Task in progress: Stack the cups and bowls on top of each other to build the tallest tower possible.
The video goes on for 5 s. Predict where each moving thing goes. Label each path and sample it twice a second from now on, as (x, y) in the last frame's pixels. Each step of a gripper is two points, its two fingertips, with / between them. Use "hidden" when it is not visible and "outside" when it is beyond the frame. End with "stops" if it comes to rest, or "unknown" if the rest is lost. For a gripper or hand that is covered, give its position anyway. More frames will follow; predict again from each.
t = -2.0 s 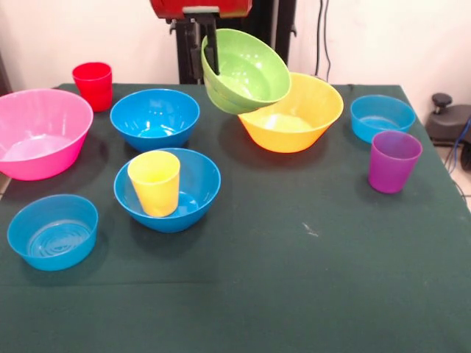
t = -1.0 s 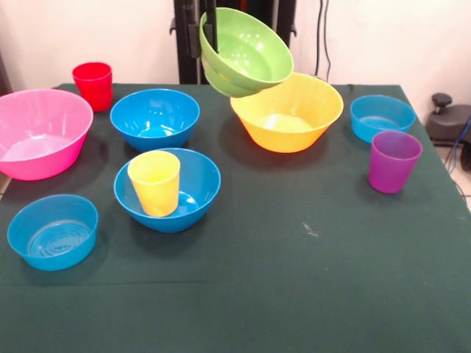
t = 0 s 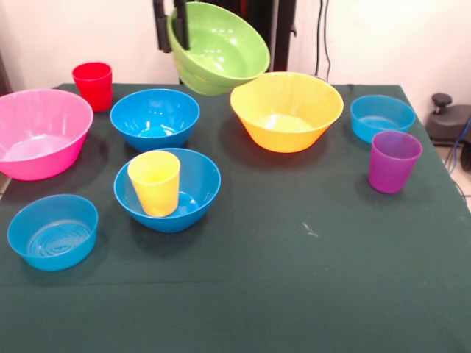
green bowl: (217, 49) (174, 51) (135, 82) (121, 128) (125, 131) (102, 87) (112, 34) (145, 23) (157, 24) (153, 28) (142, 37)
gripper: (177, 53)/(177, 53) (133, 53)/(133, 53) (92, 85)/(92, 85) (80, 132)/(80, 132) (87, 141)/(87, 141) (58, 94)/(58, 94) (51, 29)/(51, 29) (97, 19)/(97, 19) (111, 23)/(111, 23) (105, 27)/(105, 27) (94, 35)/(94, 35)

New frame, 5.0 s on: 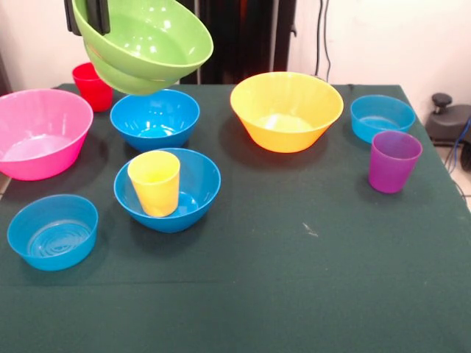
green bowl: (141, 38) (138, 48) (149, 68) (164, 78) (173, 86) (165, 95) (161, 114) (160, 117) (160, 113) (180, 114) (186, 115)
gripper: (92, 37)/(92, 37) (90, 46)/(90, 46) (101, 69)/(101, 69) (118, 78)/(118, 78) (127, 86)/(127, 86) (118, 97)/(118, 97) (116, 115)/(116, 115) (114, 116)/(114, 116) (115, 111)/(115, 111) (135, 111)/(135, 111) (142, 113)/(142, 113)

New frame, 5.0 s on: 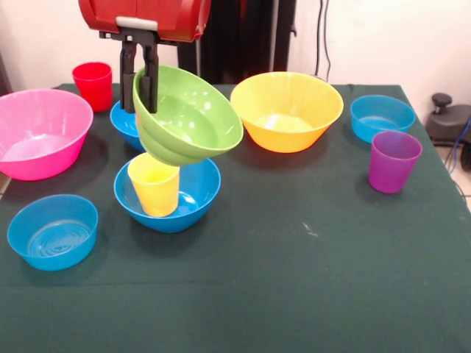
green bowl: (186, 115) (183, 117) (184, 117) (183, 117) (179, 115) (180, 117) (176, 121) (168, 120) (160, 121) (158, 128) (164, 142)
gripper: (142, 113)/(142, 113) (140, 115)/(140, 115) (142, 115)/(142, 115) (141, 115)/(141, 115) (138, 114)/(138, 114) (139, 114)/(139, 114) (134, 120)/(134, 120) (127, 119)/(127, 119) (119, 119)/(119, 119) (114, 124)/(114, 124) (123, 140)/(123, 140)

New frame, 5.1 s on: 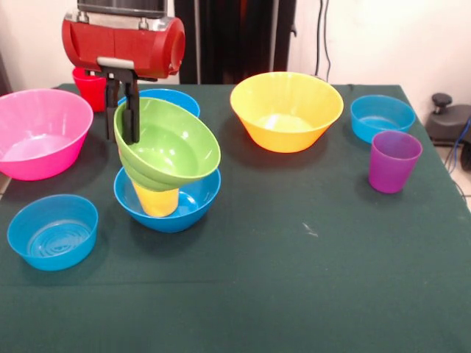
green bowl: (166, 144) (168, 148) (166, 145) (163, 134) (163, 120) (168, 115) (169, 118) (171, 126) (174, 134) (173, 139) (166, 141)
gripper: (125, 143)/(125, 143) (128, 146)/(128, 146) (127, 144)/(127, 144) (121, 132)/(121, 132) (124, 117)/(124, 117) (131, 113)/(131, 113) (132, 117)/(132, 117) (130, 122)/(130, 122) (139, 135)/(139, 135) (138, 138)/(138, 138) (130, 140)/(130, 140)

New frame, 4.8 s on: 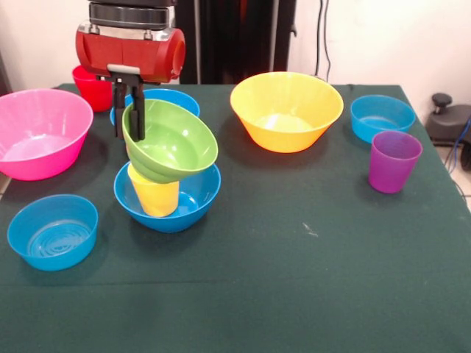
green bowl: (169, 141) (164, 140) (160, 136) (167, 136) (165, 138) (166, 138) (163, 137) (163, 146) (166, 165) (175, 167) (179, 163)
gripper: (133, 140)/(133, 140) (126, 138)/(126, 138) (125, 135)/(125, 135) (132, 134)/(132, 134) (131, 136)/(131, 136) (131, 136)/(131, 136) (129, 135)/(129, 135) (129, 145)/(129, 145) (135, 163)/(135, 163) (146, 165)/(146, 165) (149, 162)/(149, 162)

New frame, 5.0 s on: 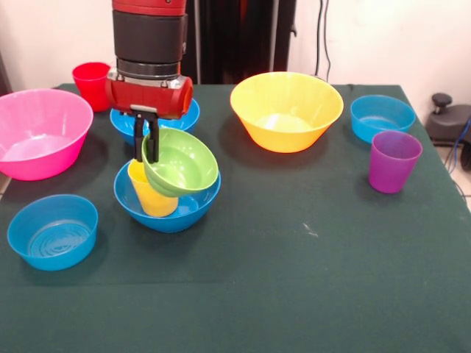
green bowl: (179, 163) (171, 145) (158, 130) (143, 118) (158, 114) (169, 113) (173, 119) (184, 130) (182, 133) (164, 126) (156, 119)
gripper: (149, 162)/(149, 162) (140, 145)/(140, 145) (116, 121)/(116, 121) (111, 114)/(111, 114) (130, 112)/(130, 112) (139, 110)/(139, 110) (144, 118)/(144, 118) (157, 129)/(157, 129) (159, 134)/(159, 134) (136, 125)/(136, 125) (128, 118)/(128, 118)

